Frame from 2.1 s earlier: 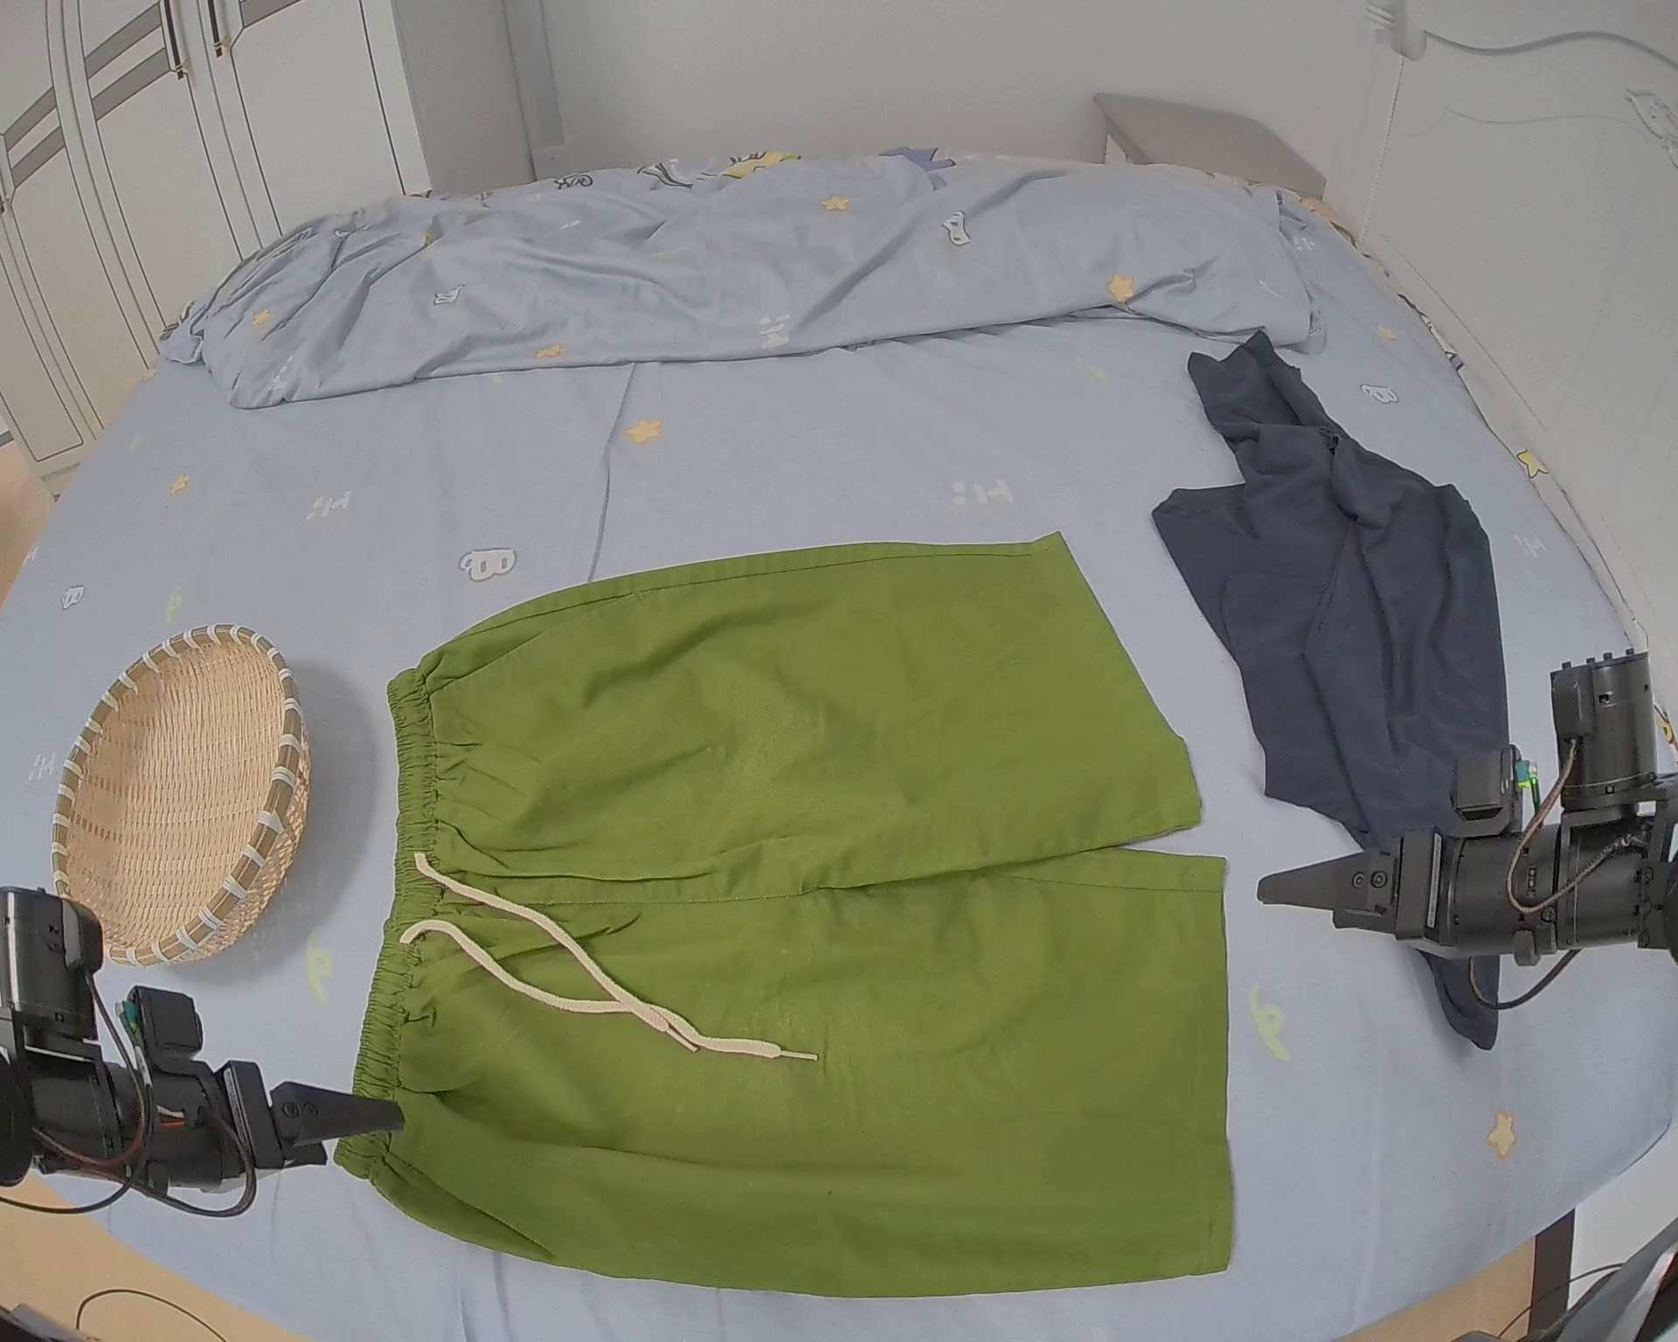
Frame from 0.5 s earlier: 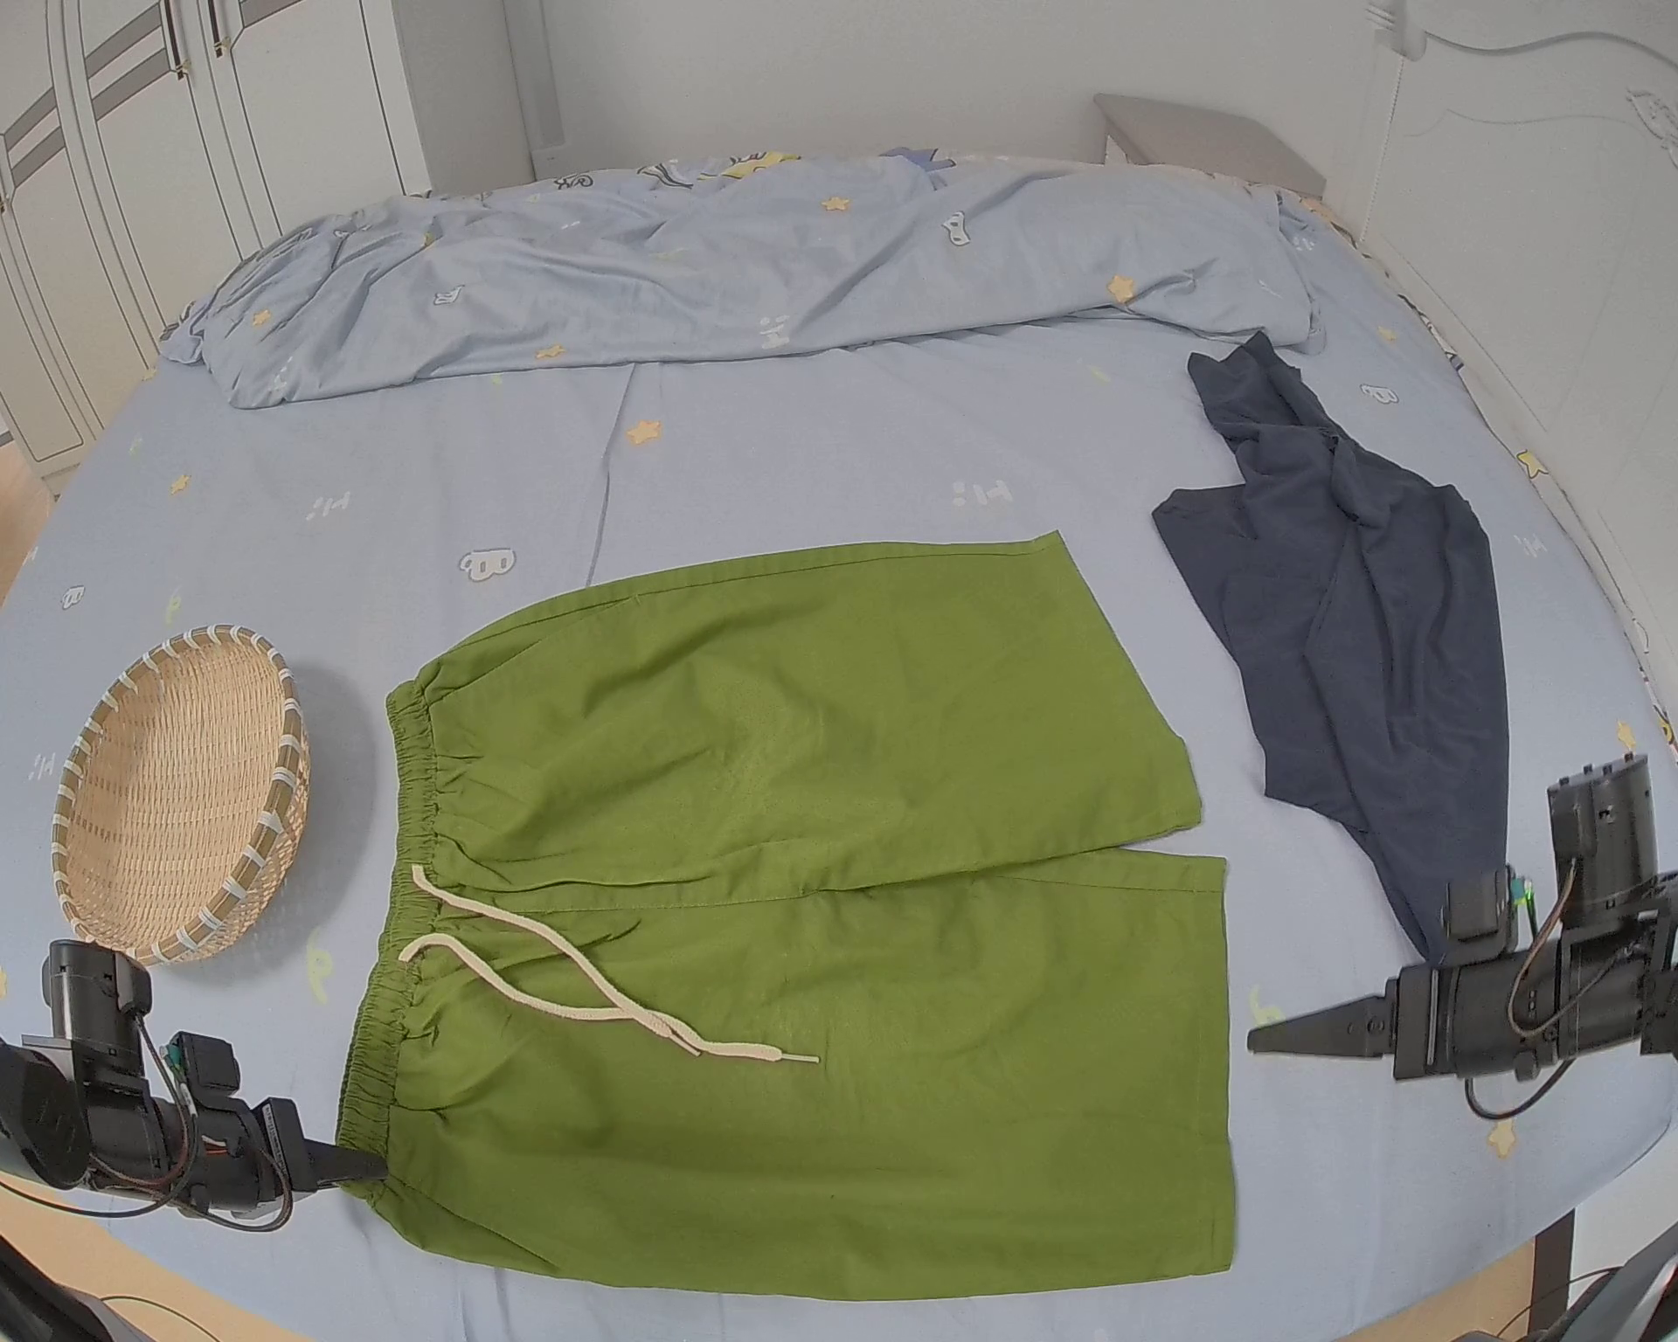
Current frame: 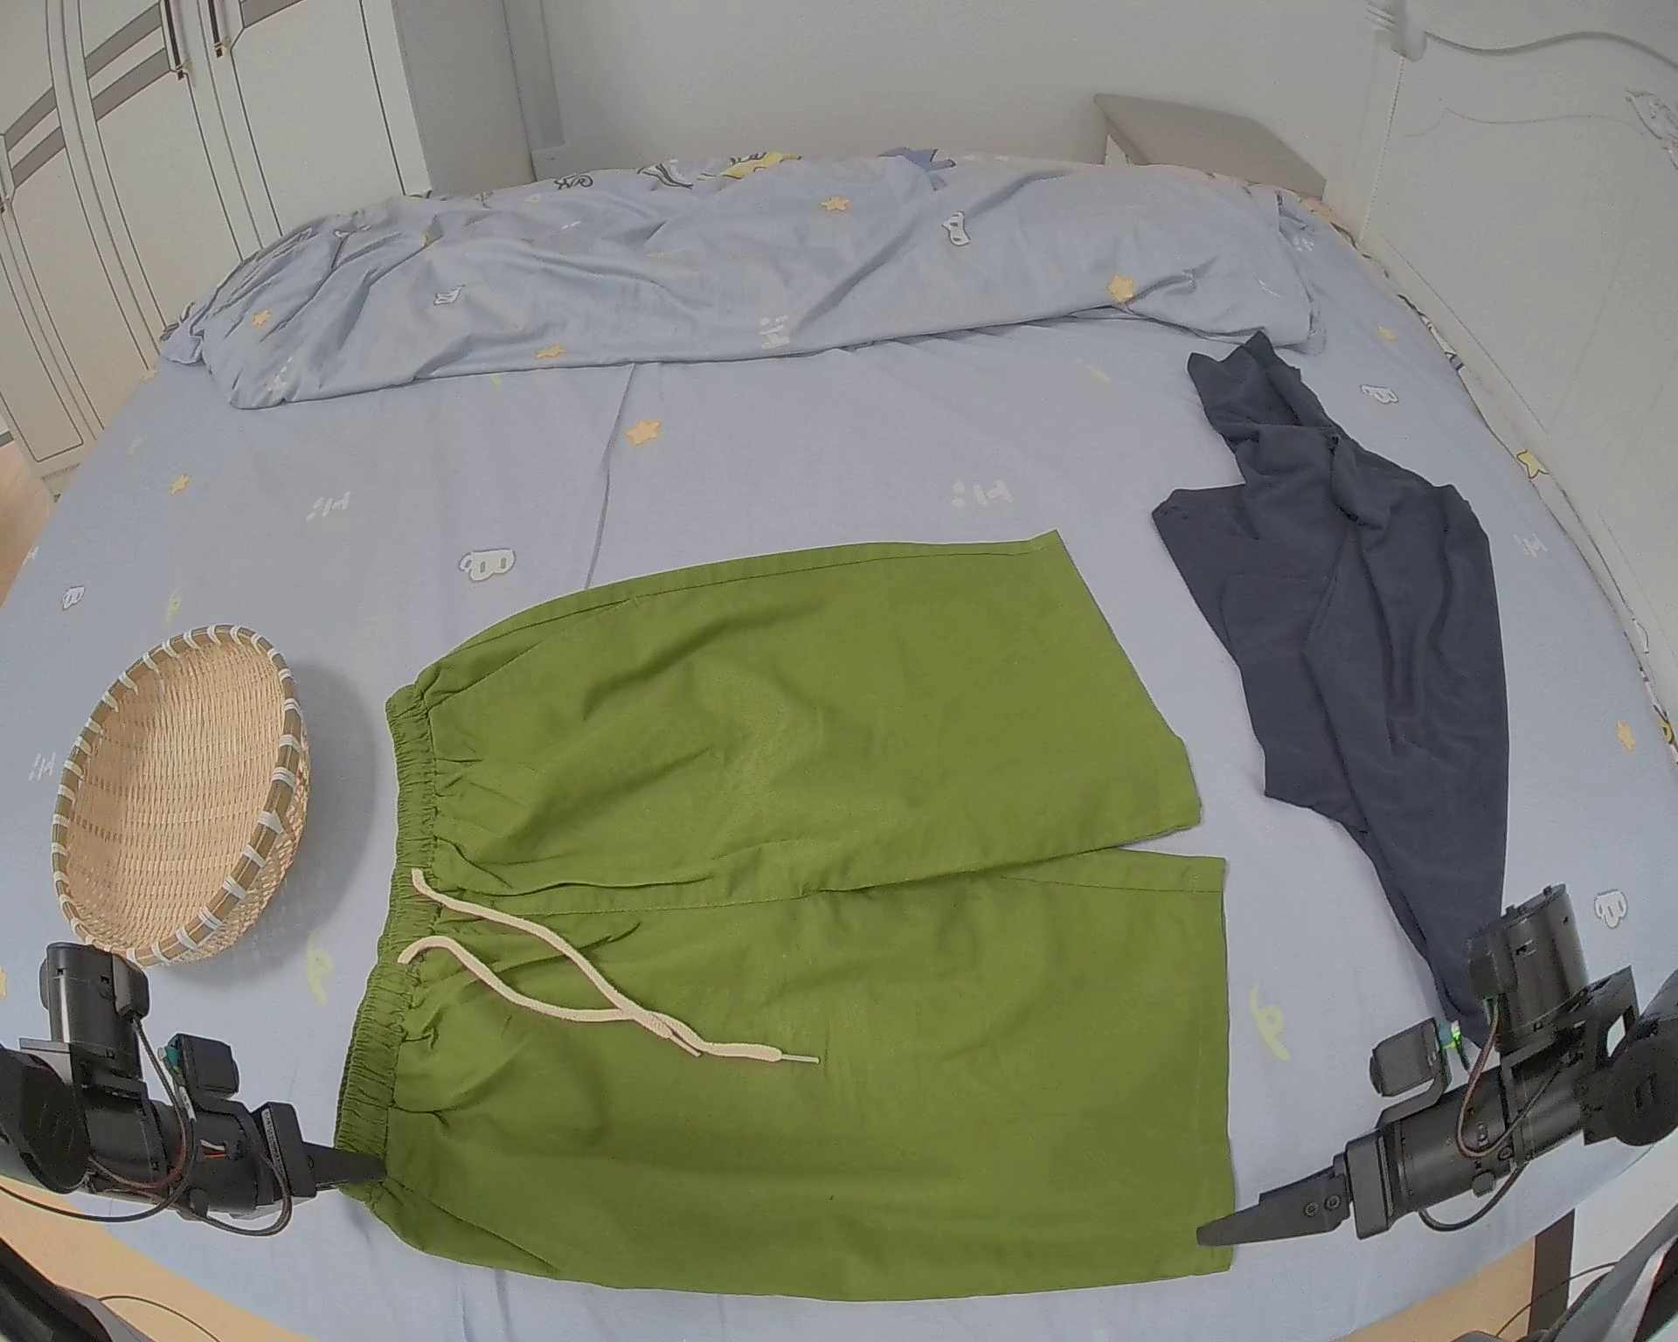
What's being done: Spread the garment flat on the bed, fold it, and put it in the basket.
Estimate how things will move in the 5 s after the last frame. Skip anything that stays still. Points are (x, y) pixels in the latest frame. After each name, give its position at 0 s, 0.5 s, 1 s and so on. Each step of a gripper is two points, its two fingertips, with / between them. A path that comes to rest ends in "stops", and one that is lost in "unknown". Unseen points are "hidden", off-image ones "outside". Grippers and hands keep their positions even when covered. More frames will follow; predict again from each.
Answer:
green drawstring shorts: (797, 928) (797, 928) (797, 928) (797, 928) (797, 934) (794, 920) (787, 834) (805, 758) (820, 764) (823, 763) (834, 742)
robot's left gripper: (365, 1157)/(373, 1154) (367, 1159)/(375, 1156) (367, 1159)/(375, 1156) (367, 1160)/(374, 1157) (362, 1160)/(369, 1157) (349, 1123)/(355, 1118) (311, 917)/(317, 907) (319, 798)/(325, 786) (328, 810)/(334, 798) (324, 773)/(330, 760) (339, 739)/(346, 727)
robot's right gripper: (1194, 1240)/(1253, 1206) (1152, 1283)/(1214, 1243) (1138, 1297)/(1190, 1261) (1150, 1287)/(1196, 1262) (1186, 1293)/(1191, 1290) (1201, 1227)/(1206, 1224) (1256, 985)/(1260, 984) (1328, 837)/(1328, 837) (1356, 828)/(1354, 827) (1215, 610)/(1219, 615) (1179, 504)/(1184, 509)

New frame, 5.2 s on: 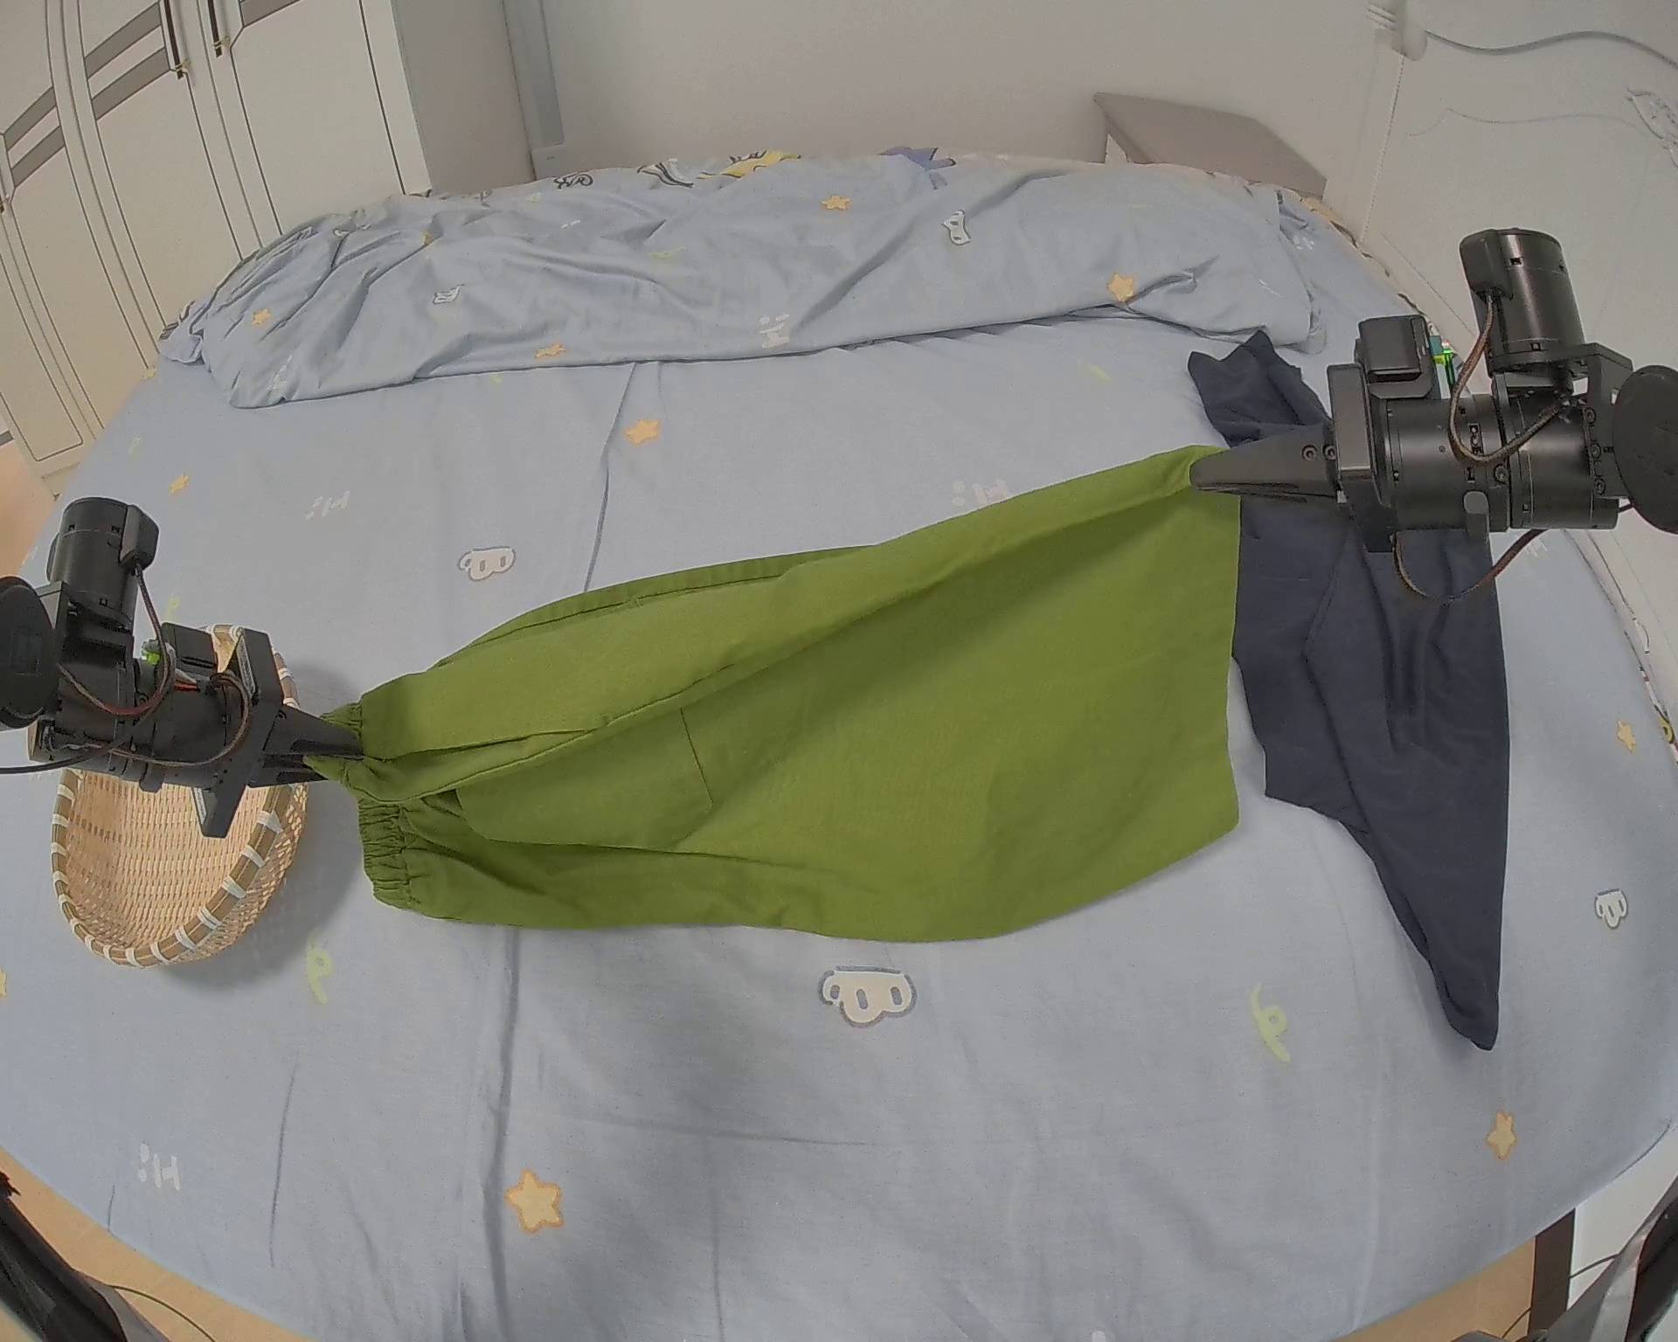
green drawstring shorts: (839, 734) (831, 729) (818, 723) (803, 719) (795, 718) stops
robot's left gripper: (341, 745)/(347, 733) (338, 743)/(345, 731) (328, 736)/(334, 724) (335, 706)/(342, 694) (349, 692)/(355, 680) (363, 678)/(369, 667) (383, 678)/(390, 667) (390, 673)/(397, 663) (371, 717)/(428, 624) (416, 668)/(475, 568) (413, 653)/(470, 555)
robot's right gripper: (1189, 482)/(1194, 488) (1193, 477)/(1198, 481) (1186, 482)/(1192, 485) (1163, 495)/(1171, 497) (1138, 506)/(1145, 507) (1131, 515)/(1138, 517) (1117, 537)/(1124, 539) (1106, 553)/(1113, 554) (1048, 562)/(1134, 575) (1046, 580)/(1134, 592) (1066, 590)/(1156, 602)

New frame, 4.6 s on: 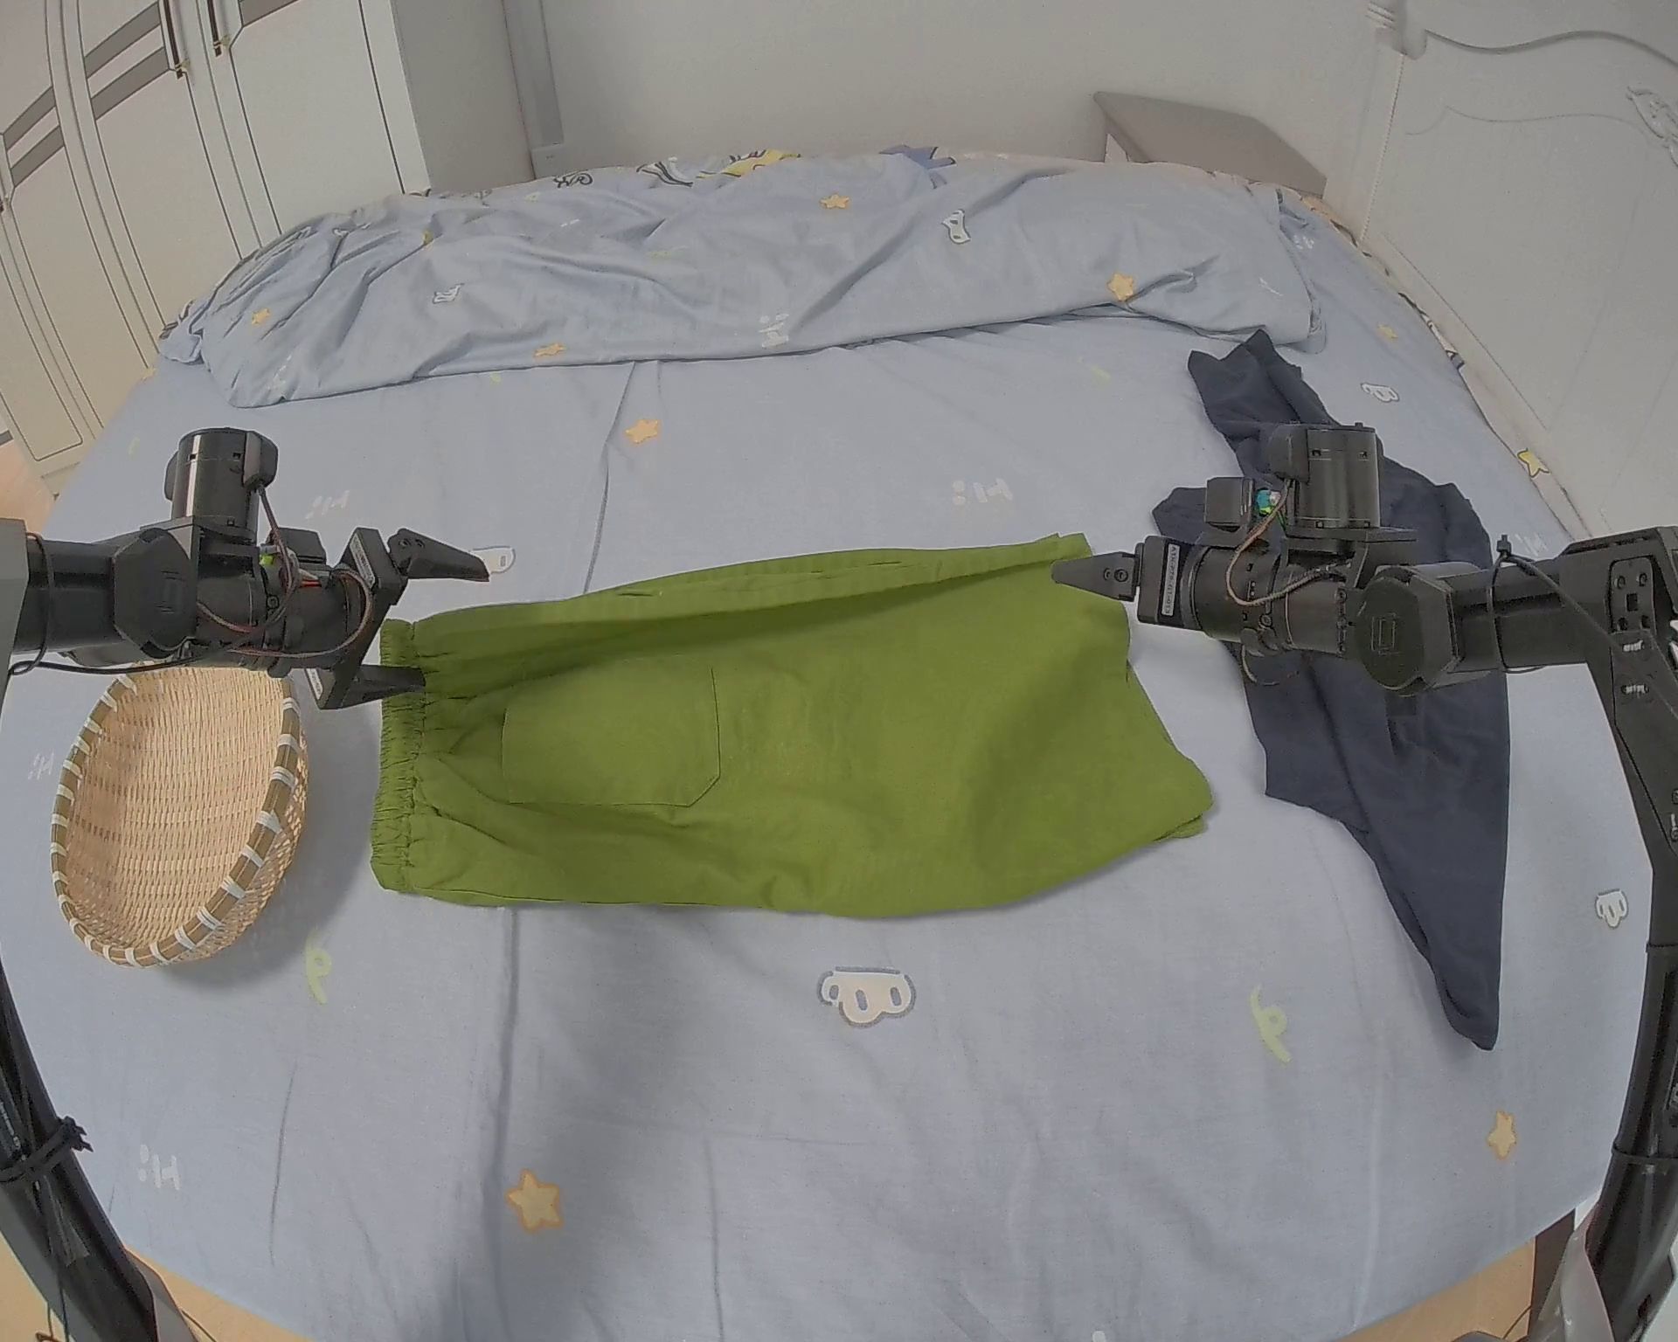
woven wicker basket: (181, 794) (181, 794) (177, 790) (170, 784) (144, 778) (135, 781) (143, 784) (151, 784) stops
robot's left gripper: (413, 658)/(472, 560) (413, 653)/(470, 555) (348, 696)/(417, 603) (350, 764)/(416, 691) (392, 791)/(456, 718) (406, 789)/(458, 710) (424, 791)/(464, 708) (435, 761)/(442, 745) (410, 700)/(417, 683) stops
robot's right gripper: (1049, 584)/(1137, 596) (1072, 587)/(1161, 598) (1117, 578)/(1203, 605) (1122, 572)/(1206, 603) (1110, 589)/(1195, 617) (1108, 595)/(1194, 623) (1107, 597)/(1192, 625) (1110, 597)/(1195, 625) (1123, 585)/(1197, 635) (1101, 665)/(1170, 715) (1062, 734)/(1129, 780)

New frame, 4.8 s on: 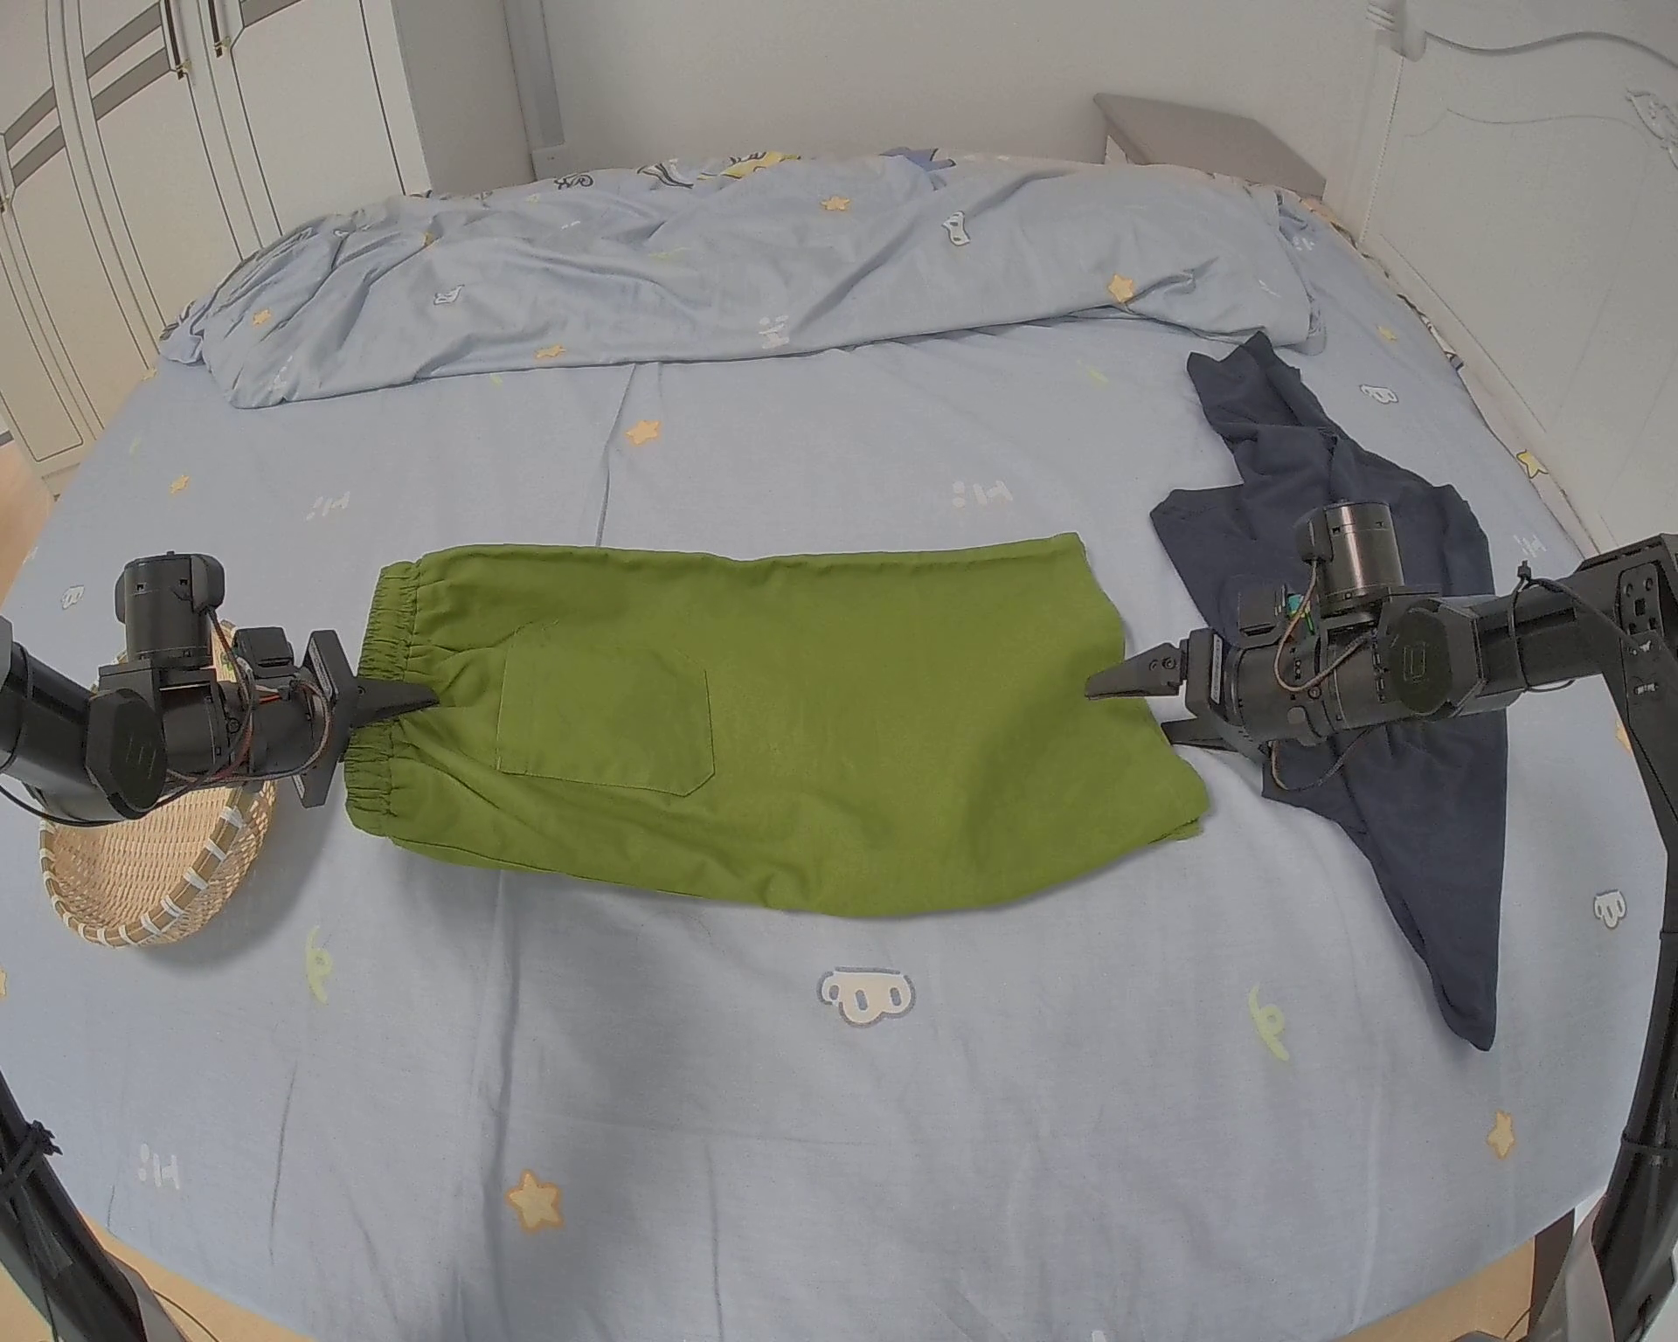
green drawstring shorts: (773, 723) (775, 720) (776, 716) (783, 821) (792, 953) (789, 1055) (772, 1067) (726, 1064) (624, 1038) (661, 1033) (775, 1040)
robot's left gripper: (417, 701)/(424, 685) (417, 702)/(425, 685) (416, 701)/(423, 684) (407, 753)/(414, 737) (368, 896)/(377, 883) (350, 1007)/(360, 997) (346, 1008)/(355, 998) (292, 958)/(301, 946) (204, 882)/(215, 874) (319, 884)/(339, 879) (653, 923)/(690, 917)
robot's right gripper: (1077, 717)/(1149, 760) (1058, 742)/(1124, 788) (1110, 751)/(1116, 756) (1157, 773)/(1164, 777) (1204, 1021)/(1211, 1023) (1198, 1136)/(1204, 1135) (1166, 1137)/(1238, 1121) (1237, 856)/(1296, 867) (1296, 752)/(1347, 772) stops

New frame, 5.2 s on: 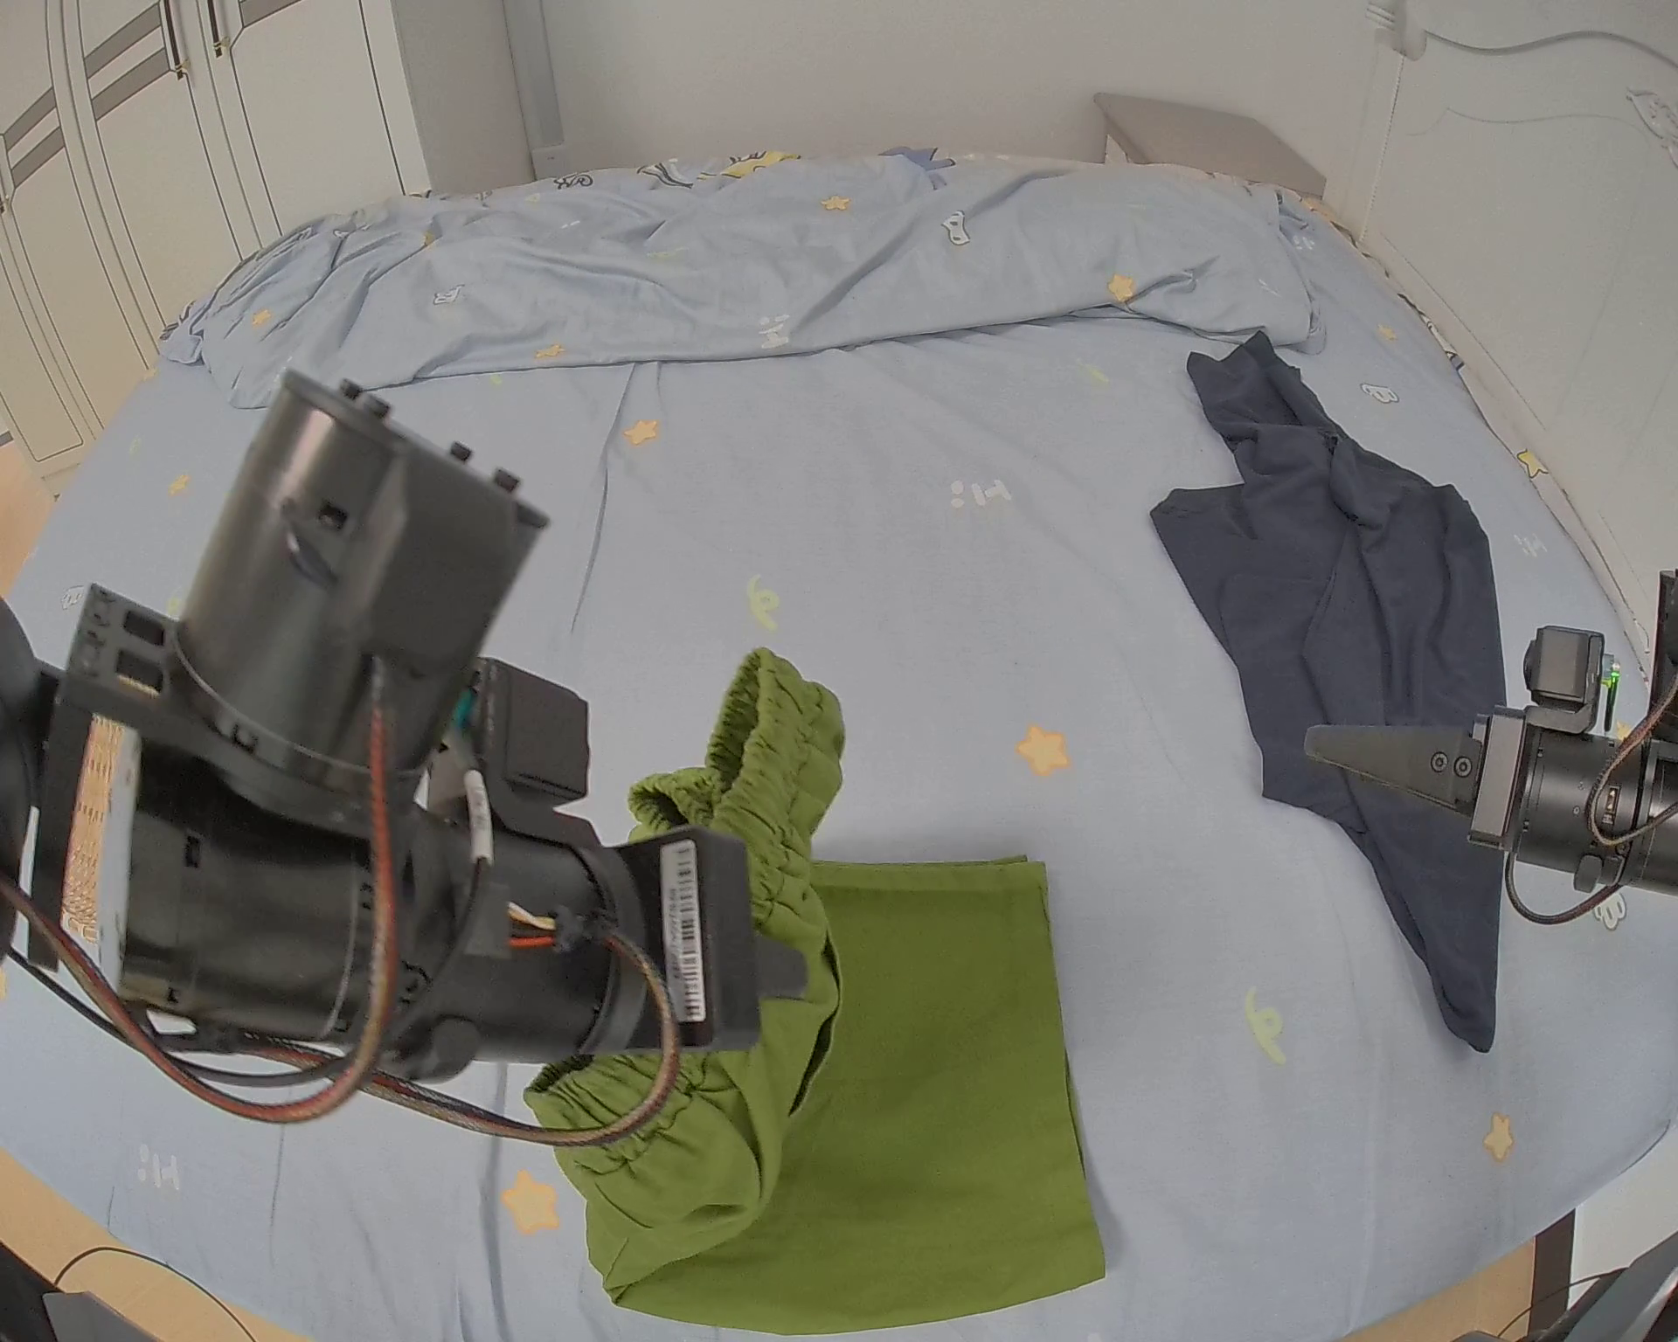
green drawstring shorts: (821, 1043) (847, 1069) (878, 1090) (878, 1090) (878, 1090) (882, 1089) (885, 1088) (861, 1071) (767, 1008) (618, 920) (562, 905)
woven wicker basket: (160, 778) (160, 778) (160, 778) (160, 778) (160, 778) (160, 778) (160, 778) (160, 778) (161, 778) (178, 782) (236, 791)
robot's left gripper: (756, 955)/(796, 949) (893, 1020)/(931, 1012) (861, 1045)/(1071, 992) (720, 1019)/(890, 957) (589, 1024)/(662, 991) (663, 1084)/(741, 1068) (740, 1082)/(820, 1067) (786, 1066)/(797, 1062) (672, 1014)/(684, 1009) (545, 880)/(554, 872) (516, 865)/(526, 859)

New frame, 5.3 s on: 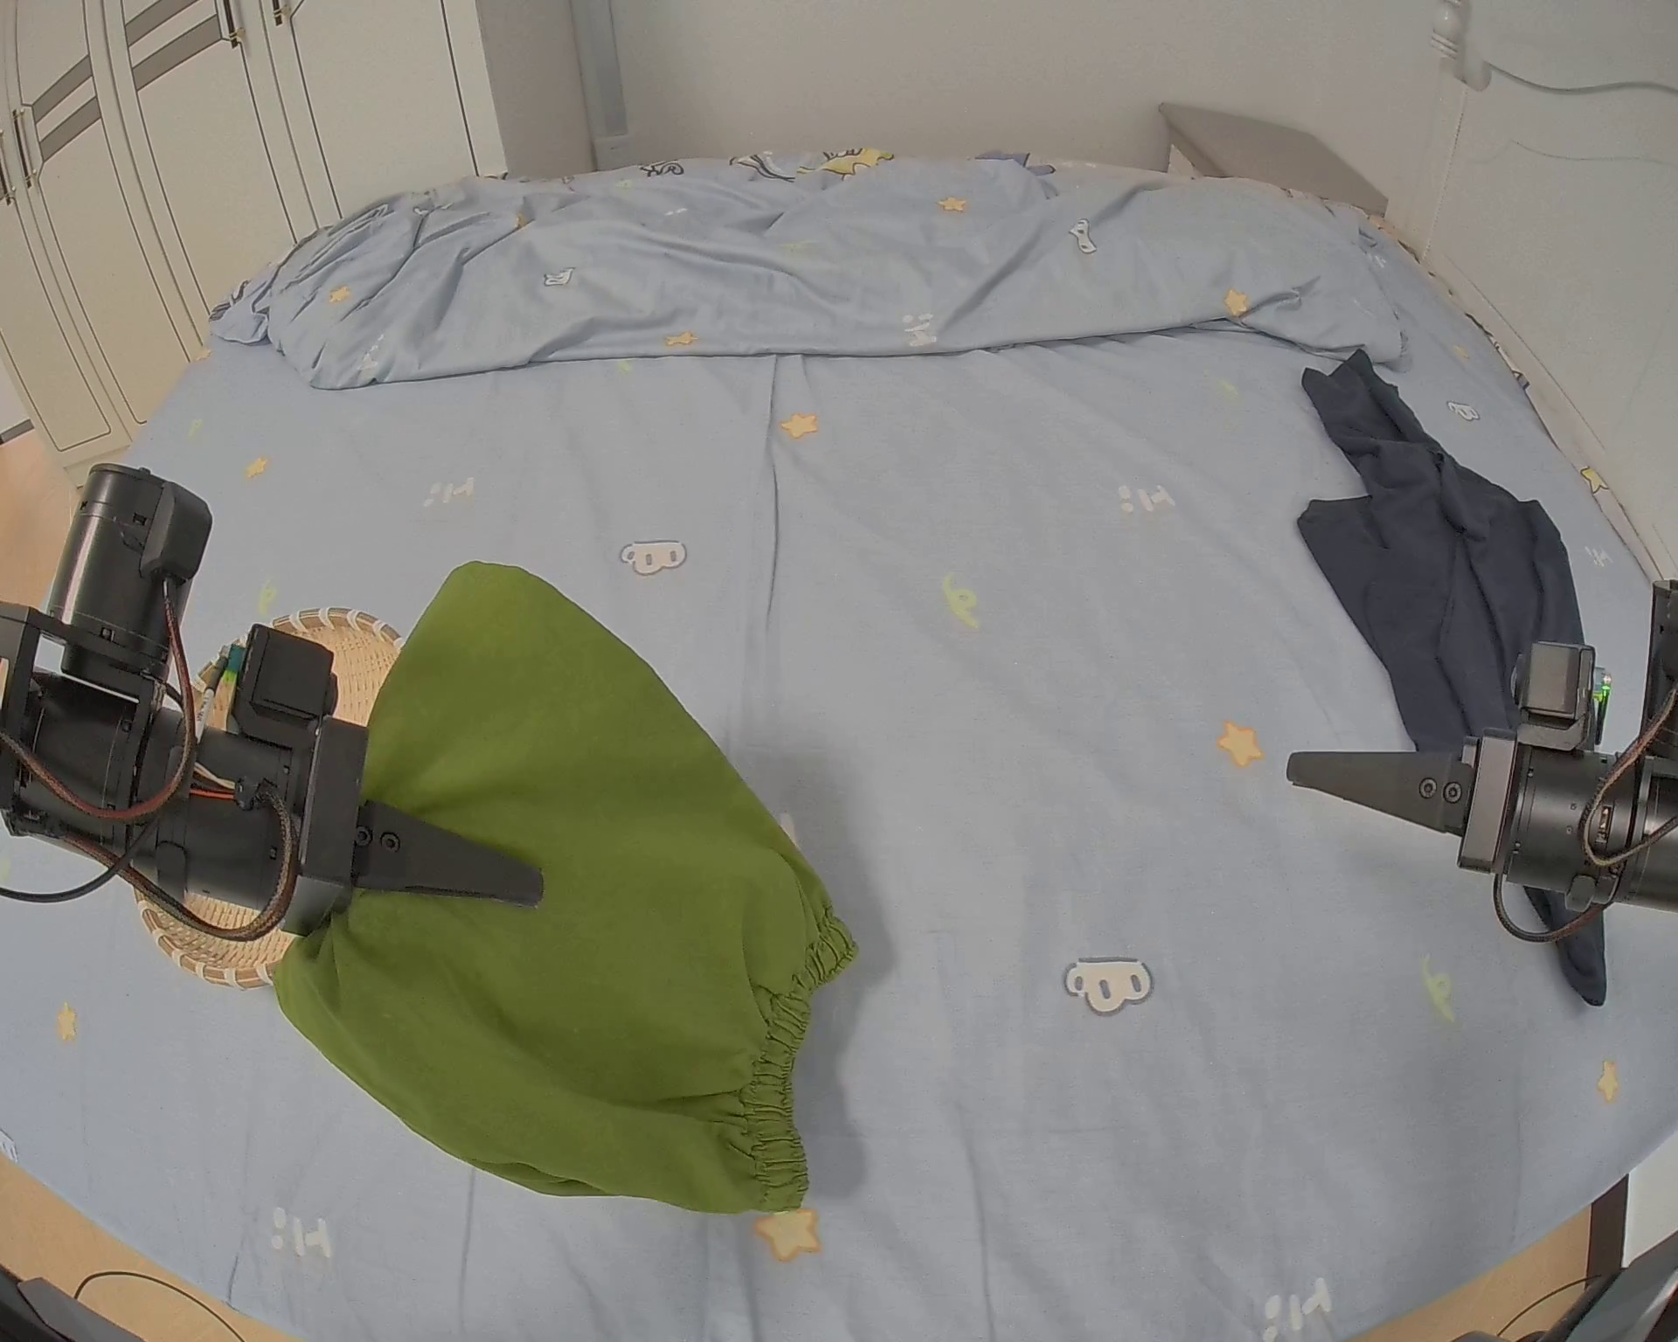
green drawstring shorts: (564, 907) (564, 907) (537, 778) (417, 702) (404, 773) (413, 796) stops
woven wicker basket: (288, 797) (388, 807) (409, 823) stops
robot's left gripper: (517, 866)/(527, 859) (520, 877)/(530, 874) (462, 704)/(470, 703) (293, 536)/(298, 530) (314, 778)/(320, 772) (304, 822)/(342, 783) (190, 744)/(248, 702) (119, 832)/(179, 877) (181, 1158)/(285, 1335) (174, 1183)/(295, 1295) (78, 1125)/(198, 1189)
robot's right gripper: (1281, 777)/(1332, 789) (1278, 776)/(1333, 788) (1270, 788)/(1327, 797) (1261, 801)/(1319, 807) (1262, 801)/(1319, 805) (1260, 808)/(1316, 809) (1272, 793)/(1329, 796) (1430, 982)/(1476, 888) (1479, 1289)/(1539, 1153) (1506, 1252)/(1578, 1134) (1532, 1206)/(1611, 1100)

